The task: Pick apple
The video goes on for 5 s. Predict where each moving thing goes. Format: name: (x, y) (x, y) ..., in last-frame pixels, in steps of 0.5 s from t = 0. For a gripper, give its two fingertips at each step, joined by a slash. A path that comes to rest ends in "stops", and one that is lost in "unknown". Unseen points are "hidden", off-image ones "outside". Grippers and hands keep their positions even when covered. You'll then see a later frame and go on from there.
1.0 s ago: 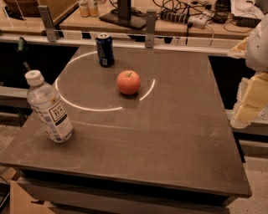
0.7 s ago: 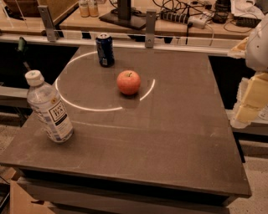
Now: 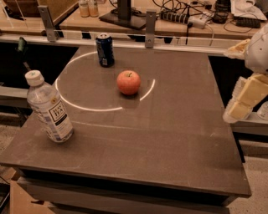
red apple: (129, 82) (129, 82) (129, 82) (129, 82) (129, 82) (129, 82) (129, 82) (128, 81) (127, 77) (123, 75) (122, 71)
robot gripper: (228, 119)/(226, 54) (208, 110)/(213, 52) (197, 104)/(208, 49) (184, 102)/(197, 51) (168, 99)/(182, 53) (157, 97)/(172, 56) (145, 95)/(160, 59) (136, 93)/(147, 63) (131, 89)/(135, 72) (132, 84)/(133, 76) (133, 79)/(134, 77)

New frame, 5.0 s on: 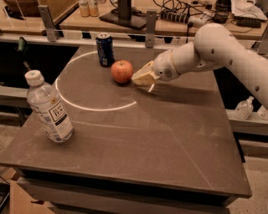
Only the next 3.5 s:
red apple: (122, 71) (122, 72) (122, 72) (122, 72) (122, 72) (122, 72) (121, 71) (124, 61)
robot gripper: (133, 79)/(134, 77) (133, 79)/(135, 74) (132, 82)/(137, 69) (130, 88)/(142, 57) (126, 88)/(138, 54) (121, 84)/(130, 56) (117, 79)/(121, 61) (120, 70)/(124, 49)

